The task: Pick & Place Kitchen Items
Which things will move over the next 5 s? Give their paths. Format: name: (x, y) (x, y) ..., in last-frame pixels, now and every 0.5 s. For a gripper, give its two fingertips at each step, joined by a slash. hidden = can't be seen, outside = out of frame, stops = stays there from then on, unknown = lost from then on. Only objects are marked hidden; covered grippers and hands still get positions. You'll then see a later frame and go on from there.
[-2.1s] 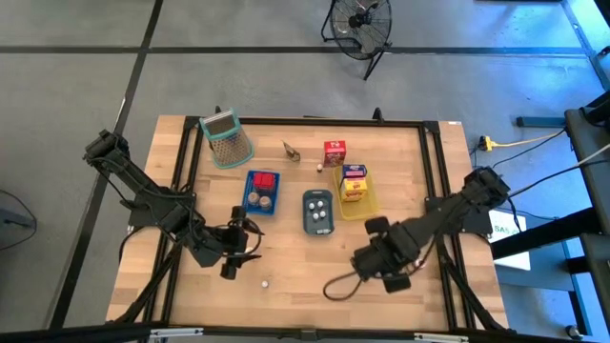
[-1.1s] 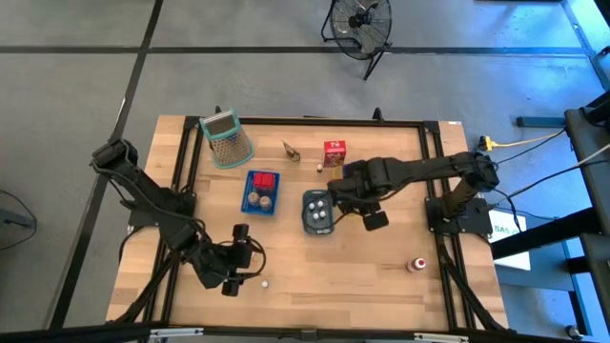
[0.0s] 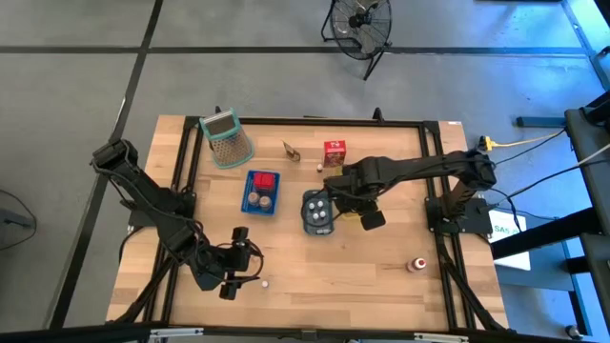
robot's right gripper: (362, 207)/(358, 198) (357, 207)/(354, 198) (358, 208)/(355, 200) (352, 208)/(350, 199) (352, 210)/(350, 201) (352, 212)/(351, 202) (352, 214)/(350, 202) (353, 213)/(352, 201) (350, 211)/(348, 199) (345, 214)/(344, 200) (318, 222)/(320, 206)

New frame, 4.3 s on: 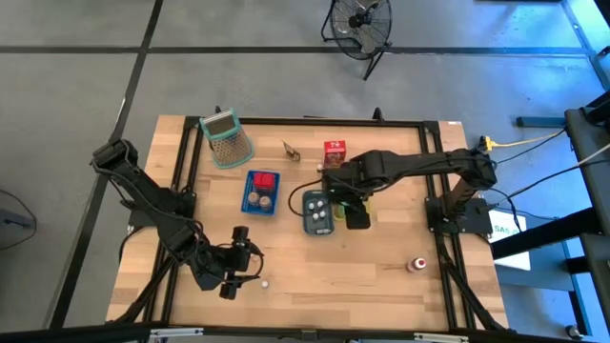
robot's left gripper: (263, 257)/(260, 276) (263, 259)/(258, 278) (262, 259)/(257, 279) (258, 263)/(252, 283) (253, 272)/(245, 292) (250, 277)/(241, 296) (248, 285)/(239, 304) (253, 289)/(244, 308) (246, 296)/(237, 315) (245, 295)/(239, 315) (243, 299)/(238, 320)
robot's right gripper: (349, 212)/(347, 198) (328, 218)/(330, 203) (312, 237)/(314, 221) (298, 268)/(298, 251) (289, 283)/(290, 265) (296, 298)/(295, 279) (297, 298)/(294, 280) (292, 288)/(291, 270) (293, 294)/(290, 276) (287, 280)/(285, 262) (278, 268)/(276, 251)

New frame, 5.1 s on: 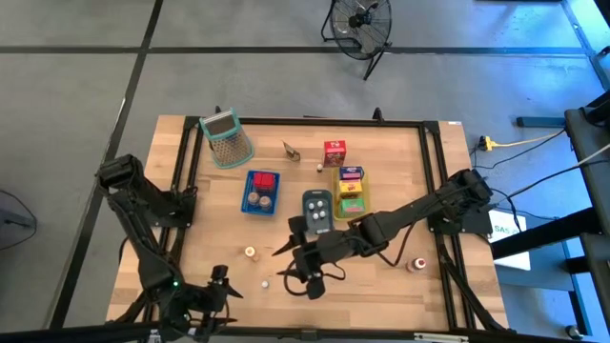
robot's left gripper: (242, 299)/(237, 320) (241, 295)/(238, 316) (244, 292)/(242, 313) (252, 287)/(252, 307) (265, 289)/(264, 310) (262, 291)/(262, 312) (258, 295)/(257, 316) (259, 294)/(259, 314) (258, 292)/(260, 310) (259, 285)/(263, 302) (260, 283)/(263, 298)
robot's right gripper: (277, 272)/(273, 255) (269, 270)/(265, 252) (268, 268)/(266, 249) (324, 260)/(323, 243) (365, 207)/(369, 193) (368, 221)/(372, 207) (374, 237)/(377, 223) (352, 239)/(355, 225) (338, 261)/(336, 247) (337, 274)/(332, 260) (337, 275)/(332, 261)

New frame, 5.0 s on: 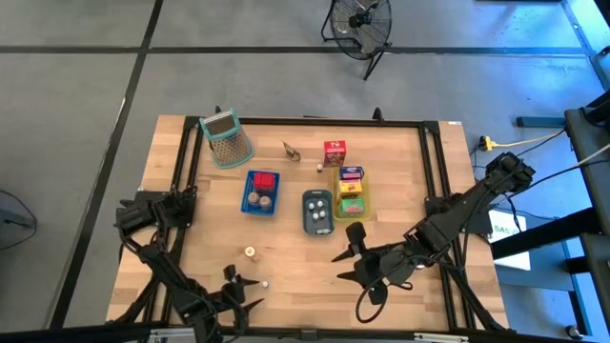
robot's left gripper: (260, 283)/(263, 298) (260, 279)/(264, 294) (261, 278)/(265, 293) (263, 276)/(267, 291) (264, 275)/(268, 290) (265, 274)/(270, 288) (265, 274)/(269, 285) stops

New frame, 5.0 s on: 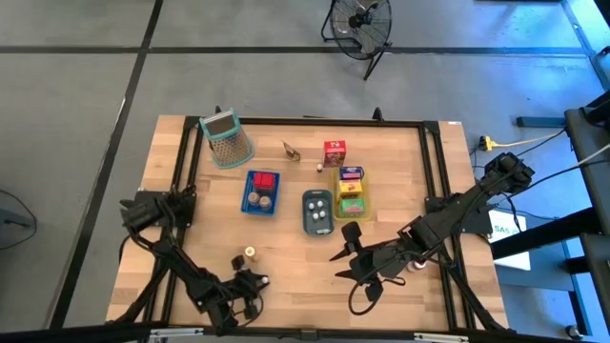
small white-capped bottle: (265, 280) (266, 281) (265, 283) (266, 284) (272, 283) (288, 280) (308, 277) (314, 272) (316, 270) (317, 270) (319, 274)
robot's left gripper: (267, 278)/(268, 283) (268, 278)/(269, 283) (267, 281)/(268, 286) (271, 285)/(271, 291) (273, 277)/(274, 283) (290, 277)/(291, 283) (315, 276)/(316, 282) (320, 267)/(321, 274) stops
robot's right gripper: (335, 274)/(330, 261) (335, 274)/(330, 261) (335, 274)/(330, 260) (334, 273)/(329, 259) (333, 273)/(328, 259) (328, 282)/(323, 267) (329, 288)/(322, 273) (323, 288)/(317, 273) (318, 282)/(314, 264) (319, 283)/(314, 265) (323, 280)/(318, 262)

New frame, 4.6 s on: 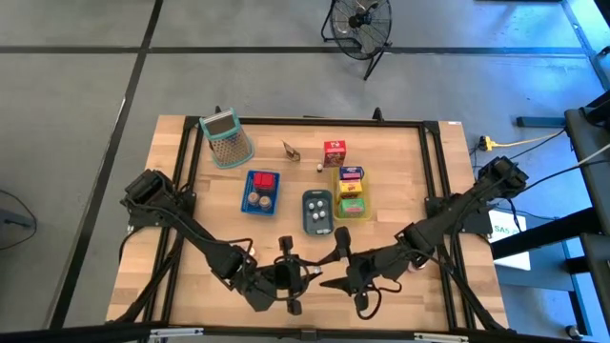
small white-capped bottle: (317, 270) (319, 275) (321, 281) (322, 285) (319, 287) (318, 287) (318, 287) (318, 287) (319, 288) (323, 288) (335, 284)
robot's left gripper: (321, 265)/(322, 271) (318, 270)/(319, 276) (321, 283)/(320, 289) (322, 290)/(321, 295) (321, 287)/(319, 292) (321, 287)/(320, 292) (321, 287)/(319, 292) (321, 287)/(319, 293) (320, 287)/(319, 292) (322, 287)/(321, 293) (325, 288)/(322, 298)
robot's right gripper: (319, 283)/(314, 265) (325, 280)/(319, 262) (334, 288)/(325, 272) (326, 290)/(319, 279) (327, 295)/(319, 284) (326, 295)/(318, 284) (323, 293)/(316, 284) (321, 293)/(315, 285) (321, 294)/(317, 288) (321, 294)/(318, 289) (333, 286)/(331, 281)

